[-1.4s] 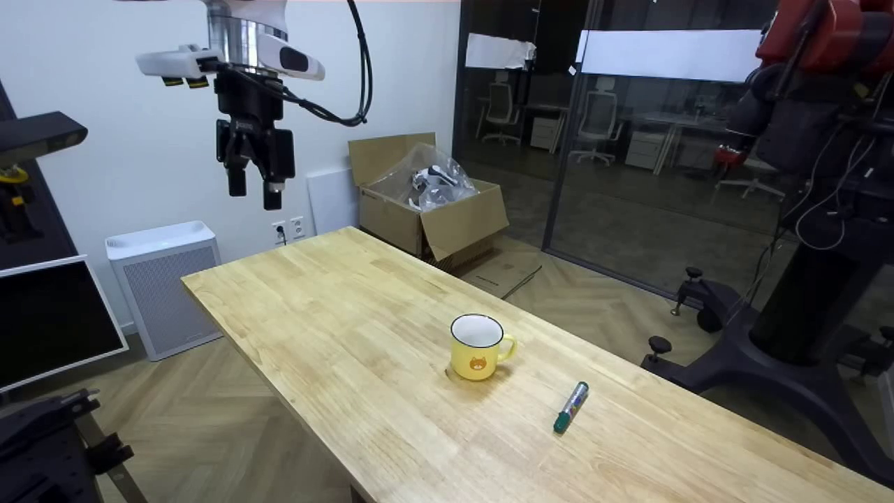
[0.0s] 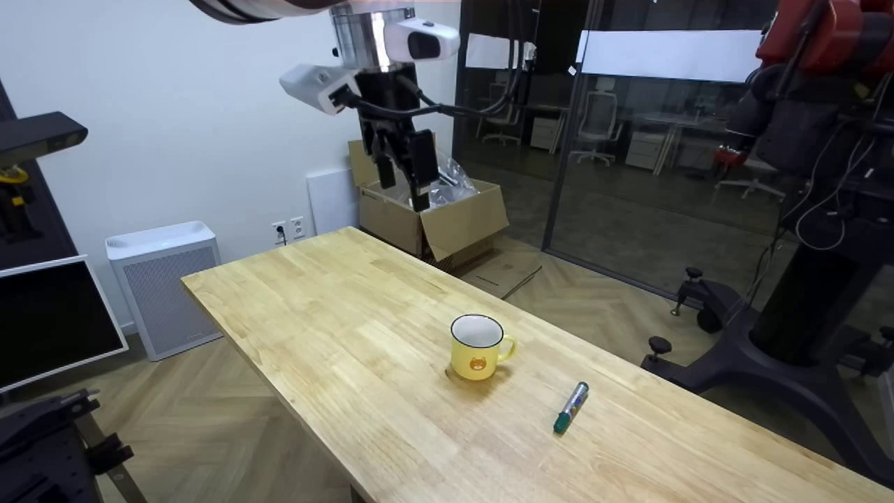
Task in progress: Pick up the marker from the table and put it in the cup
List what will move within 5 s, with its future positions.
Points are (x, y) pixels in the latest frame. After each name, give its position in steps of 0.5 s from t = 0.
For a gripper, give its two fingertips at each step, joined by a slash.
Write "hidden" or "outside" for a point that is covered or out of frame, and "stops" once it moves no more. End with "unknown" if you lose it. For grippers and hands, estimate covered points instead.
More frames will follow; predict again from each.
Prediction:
gripper: (423, 207)/(392, 186) (545, 256)/(489, 230) (592, 309)/(529, 277) (604, 322)/(542, 289) (629, 361)/(570, 330) (618, 382)/(561, 354) (614, 395)/(558, 368) (604, 415)/(550, 389) (591, 417)/(559, 402) (581, 421)/(577, 420) (578, 425)/(578, 424)

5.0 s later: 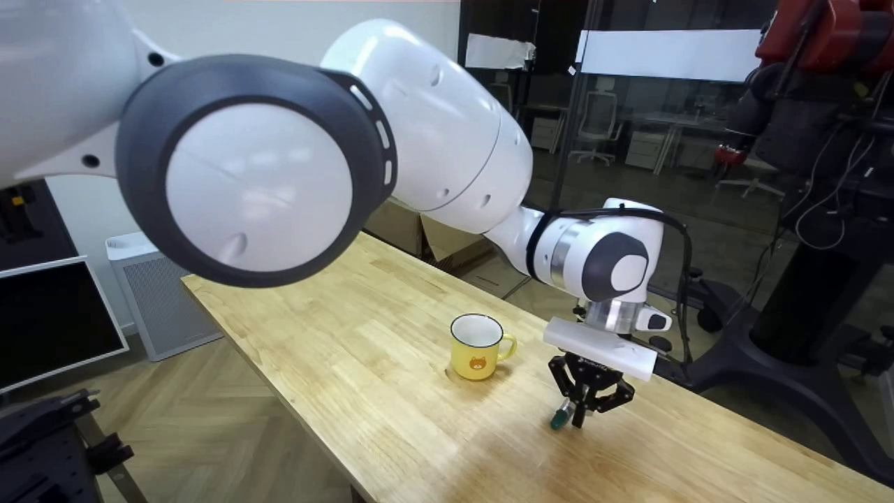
gripper: (578, 425)/(578, 424) (579, 409)/(579, 409) (567, 385)/(566, 384) (583, 380)/(557, 368) (597, 405)/(549, 377) (581, 418)/(551, 398) (564, 413)/(558, 409) (561, 416)/(560, 415) (567, 419)/(554, 410) (590, 417)/(551, 392) (598, 413)/(548, 384)

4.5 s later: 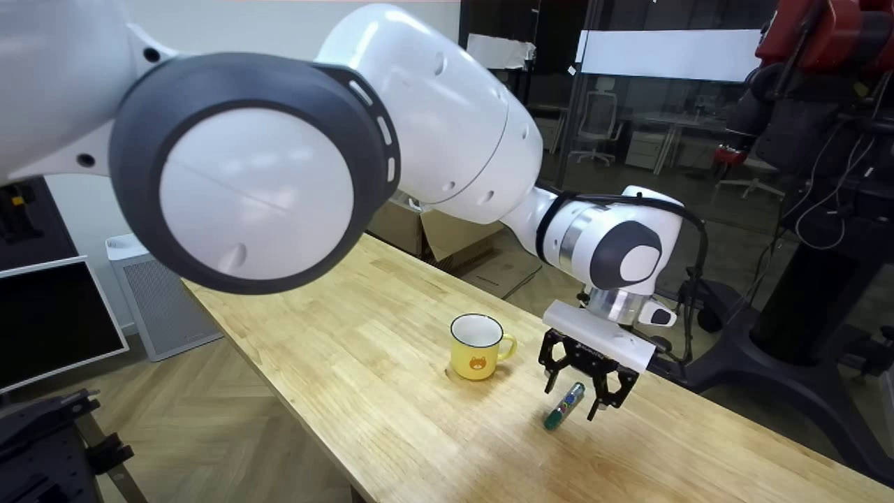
green-capped marker: (564, 405) (564, 405) (564, 405) (566, 406) (572, 404) (577, 370) (578, 325) (565, 320) (534, 325) (530, 315) (526, 304)
gripper: (589, 417)/(551, 394) (598, 413)/(548, 384) (593, 424)/(543, 394) (582, 429)/(550, 410) (572, 424)/(561, 417) (585, 389)/(574, 383) (581, 335)/(572, 331) (559, 336)/(551, 332) (526, 338)/(520, 333) (492, 325)/(487, 320) (501, 313)/(494, 310)

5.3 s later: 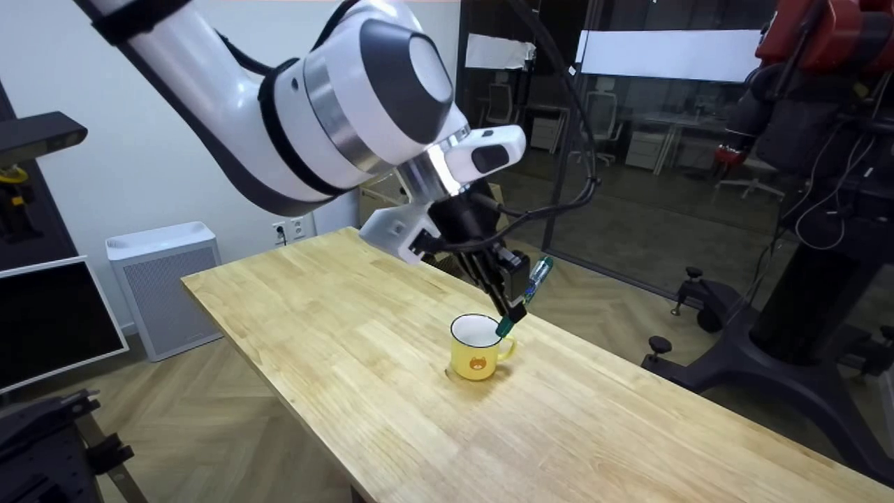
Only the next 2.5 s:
green-capped marker: (524, 296) (511, 299) (502, 300) (516, 285) (496, 285) (488, 293)
gripper: (519, 314)/(509, 310) (499, 325)/(489, 320) (498, 320)/(487, 315) (514, 303)/(503, 299) (497, 298)/(487, 294) (486, 305)/(477, 302)

